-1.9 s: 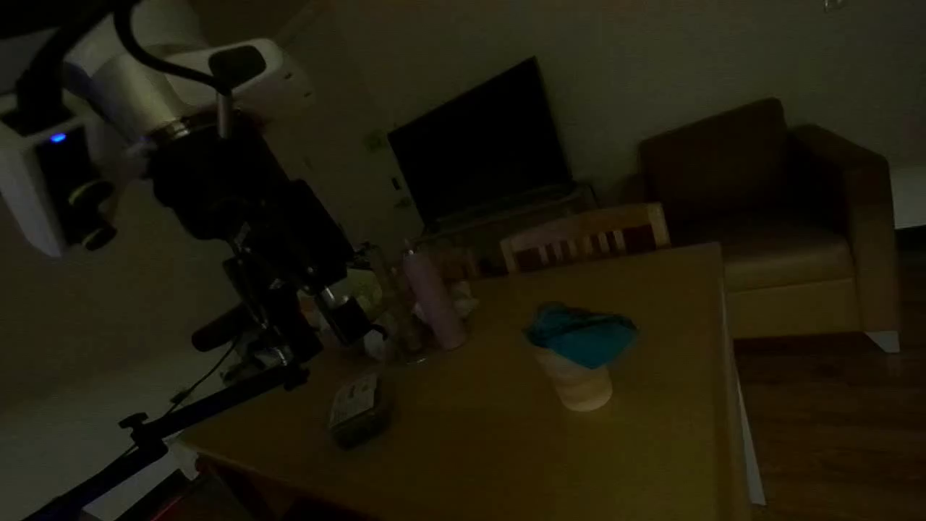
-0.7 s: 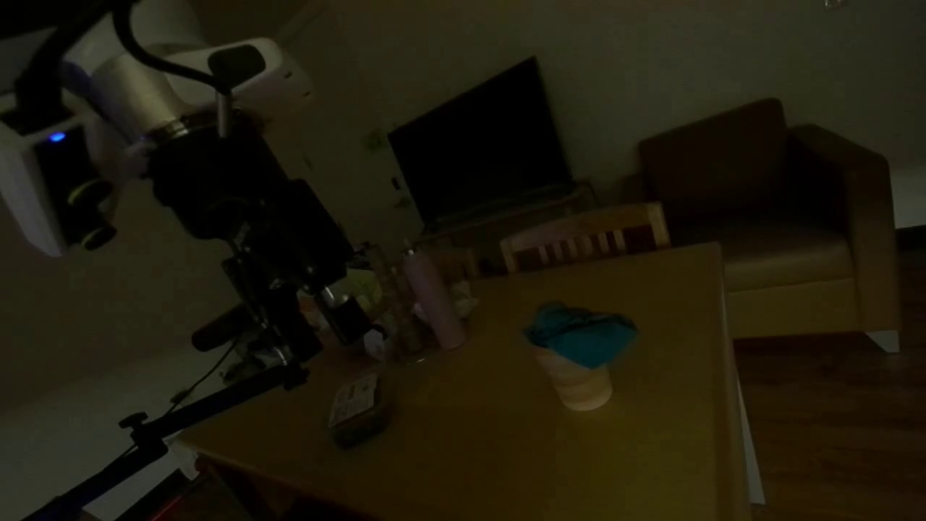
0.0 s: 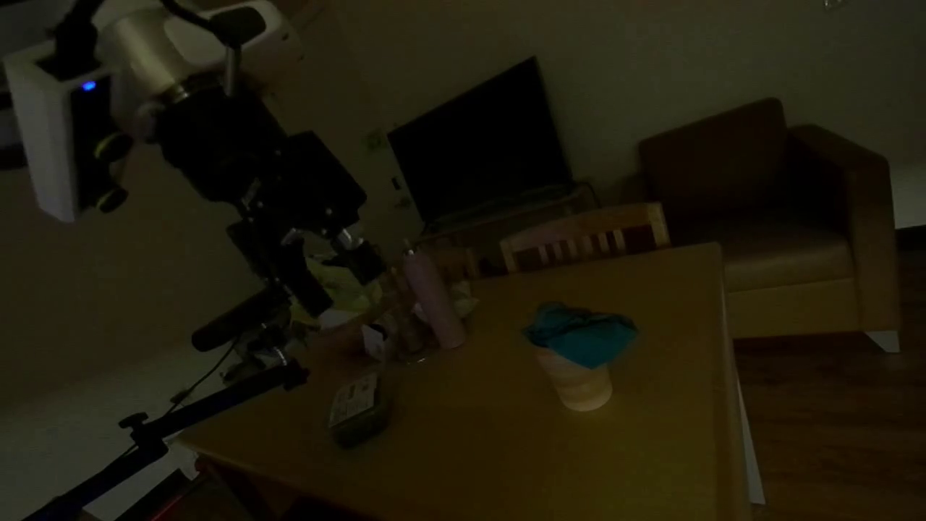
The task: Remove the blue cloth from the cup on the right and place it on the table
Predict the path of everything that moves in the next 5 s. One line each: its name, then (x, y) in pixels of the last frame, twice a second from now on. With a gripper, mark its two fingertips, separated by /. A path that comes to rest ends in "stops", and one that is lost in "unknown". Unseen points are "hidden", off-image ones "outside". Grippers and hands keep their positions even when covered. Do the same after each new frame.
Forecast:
gripper: (374, 282)/(325, 313) (391, 162)/(338, 211) (435, 144)/(378, 187) (450, 148)/(393, 188) (473, 148)/(417, 188) (513, 163)/(458, 199) (545, 180)/(491, 212) (567, 213)/(514, 244) (558, 250)/(504, 275) (558, 250)/(504, 276) (565, 283)/(510, 304)

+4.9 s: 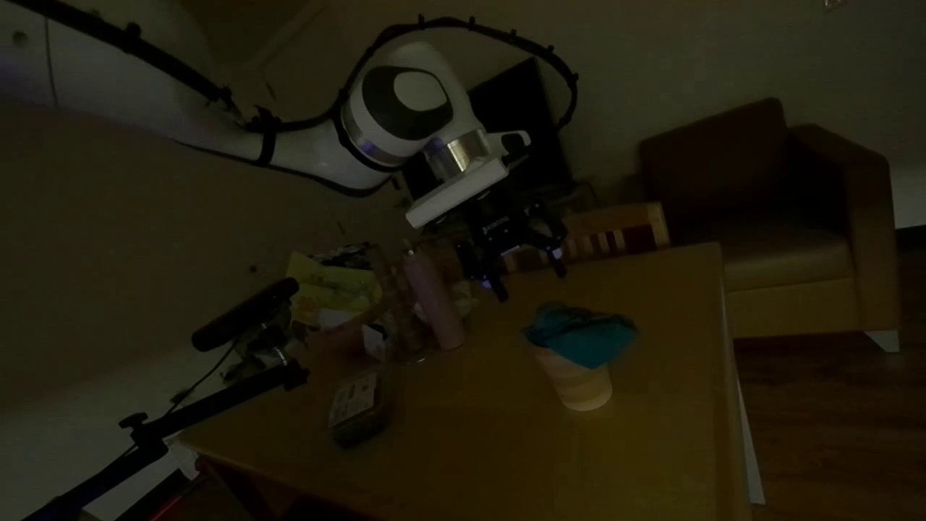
blue cloth: (580, 340) (580, 340) (580, 340) (580, 340) (580, 340) (580, 340) (579, 334) (570, 309) (546, 276) (519, 261) (499, 308)
gripper: (563, 276)/(508, 298) (583, 311)/(528, 329) (588, 306)/(536, 324) (590, 310)/(537, 326) (586, 315)/(540, 328) (569, 322)/(553, 327) (563, 320)/(561, 321) (557, 282)/(555, 282) (543, 237)/(541, 238) (519, 217)/(517, 218) (498, 256)/(497, 257)

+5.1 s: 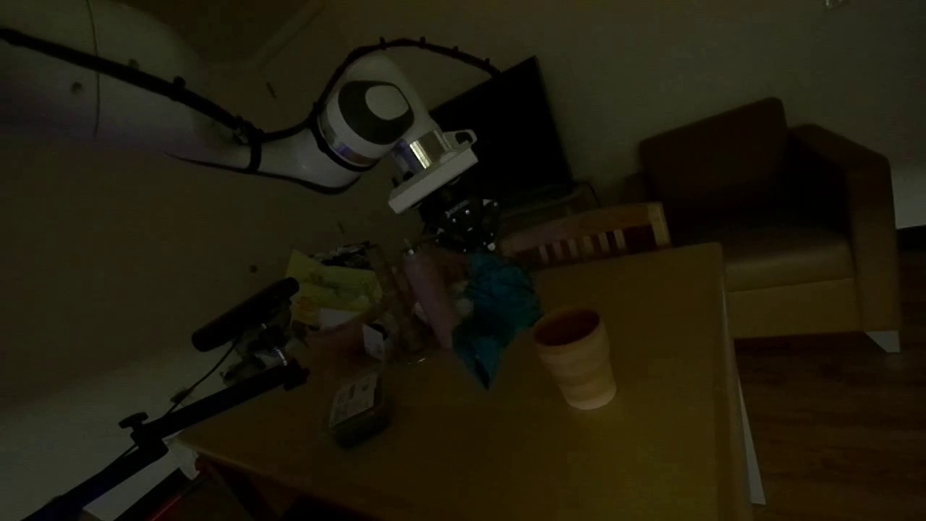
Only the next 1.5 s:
blue cloth: (496, 314) (496, 360) (496, 386) (477, 391)
gripper: (497, 263)/(495, 264) (503, 300)/(497, 304) (533, 296)/(499, 316) (571, 279)/(520, 309)

